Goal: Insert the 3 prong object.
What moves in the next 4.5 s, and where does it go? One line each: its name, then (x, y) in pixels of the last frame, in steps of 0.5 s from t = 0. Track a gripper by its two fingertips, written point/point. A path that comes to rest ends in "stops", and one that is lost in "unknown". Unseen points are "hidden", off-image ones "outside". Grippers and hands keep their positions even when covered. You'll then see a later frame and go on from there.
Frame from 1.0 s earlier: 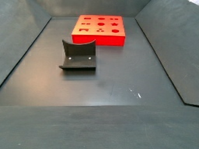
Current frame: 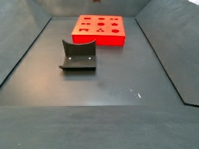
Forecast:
brown three-prong peg: (96, 0) (97, 8) (98, 11) (99, 16) (100, 18) (100, 20) (101, 21) (100, 22) (97, 22) (96, 22)
robot gripper: outside (90, 3)/(104, 4) (92, 8)/(104, 9) (94, 14)/(105, 15) (95, 17)/(106, 18) (95, 19)/(106, 20) (95, 21)/(107, 23) (95, 23)/(105, 25) (92, 23)/(103, 25) (92, 23)/(102, 25)

